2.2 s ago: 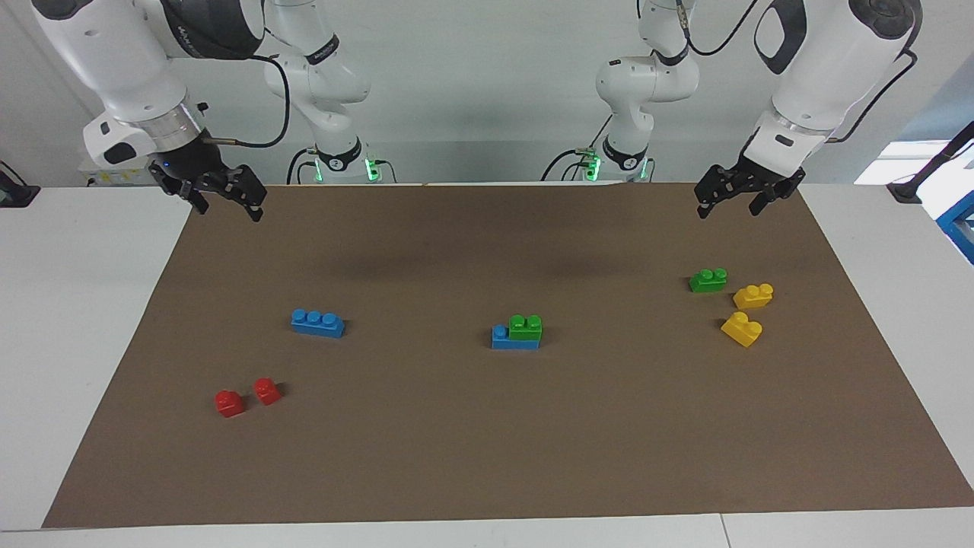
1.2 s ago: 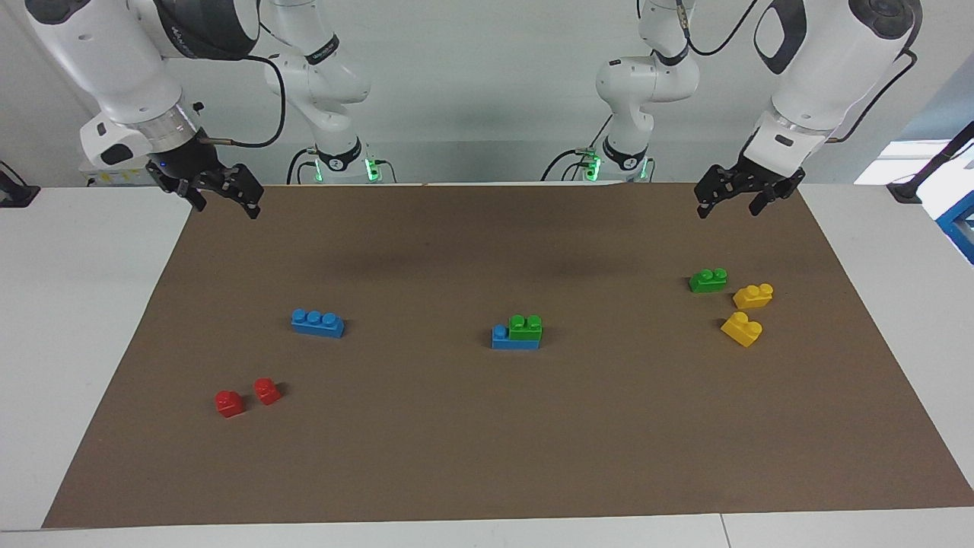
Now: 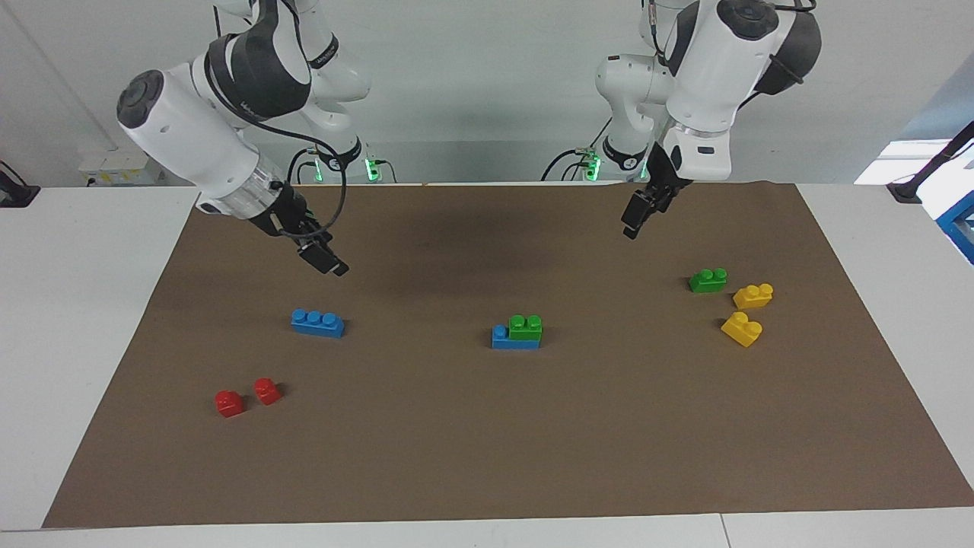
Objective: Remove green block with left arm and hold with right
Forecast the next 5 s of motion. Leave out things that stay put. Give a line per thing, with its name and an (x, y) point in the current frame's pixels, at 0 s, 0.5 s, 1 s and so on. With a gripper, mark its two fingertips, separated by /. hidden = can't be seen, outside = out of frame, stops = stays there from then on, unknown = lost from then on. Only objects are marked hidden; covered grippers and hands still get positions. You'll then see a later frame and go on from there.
robot's left gripper: (632, 236)/(658, 211) (596, 248)/(598, 216) (563, 281)/(558, 246) (550, 309)/(542, 272) (542, 337)/(534, 299) (543, 344)/(534, 306) (537, 346)/(527, 309) stops
robot's right gripper: (330, 242)/(345, 271) (387, 266)/(390, 301) (428, 288)/(431, 322) (449, 302)/(450, 337) (472, 303)/(472, 338) (486, 309)/(486, 342) (494, 314)/(494, 347) (496, 326)/(495, 359) (507, 329)/(507, 361) (508, 342)/(508, 355) (508, 342)/(508, 356)

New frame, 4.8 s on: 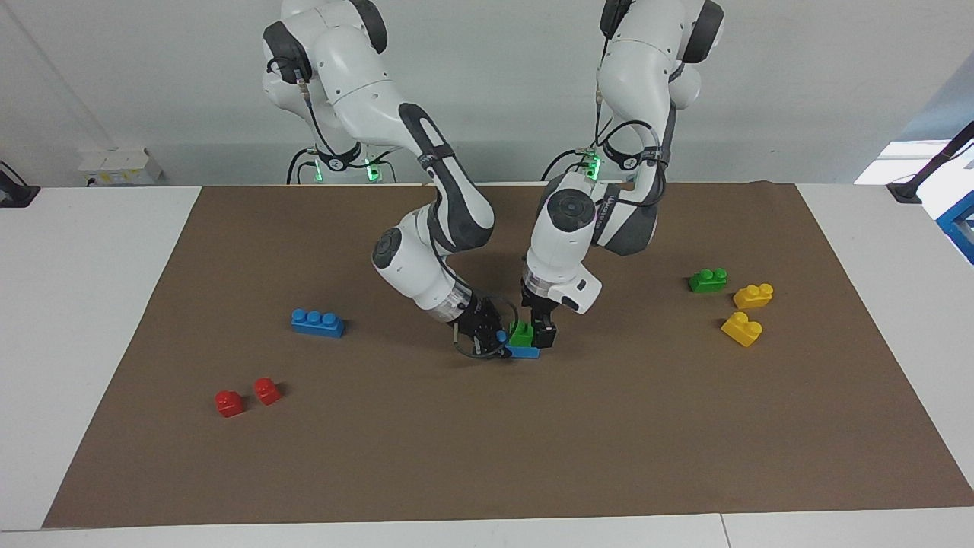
green block: (524, 335) (525, 333) (536, 320) (554, 304) (613, 281) (670, 287) (679, 297) (674, 311) stops
long blue block: (517, 346) (518, 346) (519, 346) (517, 345) (479, 345) (375, 348) (340, 356) (336, 362) (341, 365) (346, 367) (348, 368)
robot's left gripper: (537, 345)/(527, 308) (537, 347)/(529, 323) (537, 345)/(533, 331) (567, 314)/(560, 300) (632, 297)/(633, 282) (677, 305)/(683, 293) (687, 313)/(695, 303) (678, 329)/(686, 319) (677, 330)/(687, 320) (676, 333)/(701, 312) (695, 317)/(725, 297)
robot's right gripper: (508, 342)/(508, 356) (508, 342)/(509, 355) (509, 343)/(510, 356) (510, 344)/(510, 357) (471, 343)/(471, 358) (360, 348)/(359, 363) (335, 355)/(334, 370) (331, 361)/(331, 376) (338, 365)/(337, 380) stops

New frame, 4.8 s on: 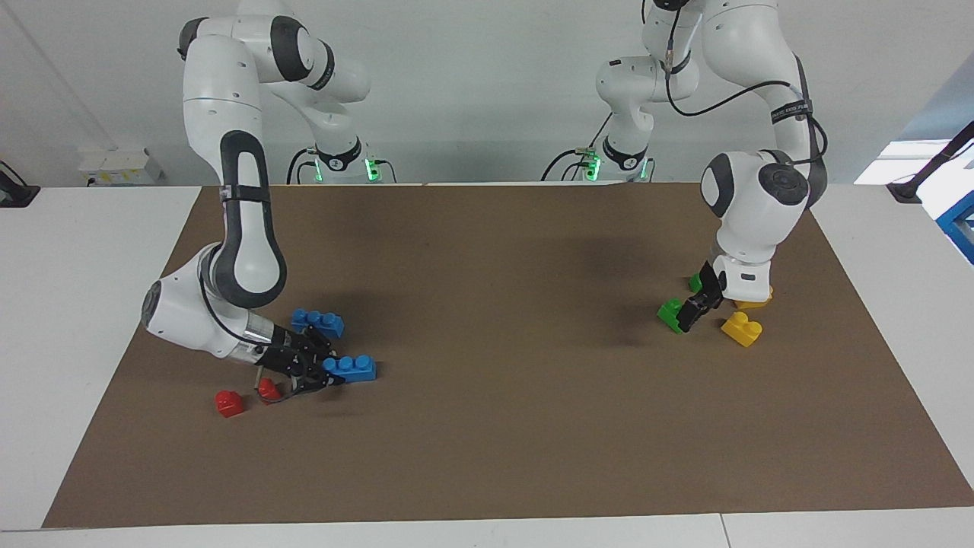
robot's left gripper: (686, 329)/(713, 307) (704, 287)/(742, 273) (712, 221)/(758, 213) (707, 207)/(755, 204) (703, 207)/(749, 204) (703, 212)/(750, 210) stops
robot's right gripper: (344, 366)/(343, 381) (348, 359)/(345, 385) (339, 342)/(334, 379) (296, 324)/(290, 362) (242, 294)/(266, 316) (207, 284)/(245, 295) (199, 248)/(244, 256) (227, 218)/(278, 222) (225, 216)/(276, 220) (236, 218)/(287, 222) (236, 224)/(287, 229)

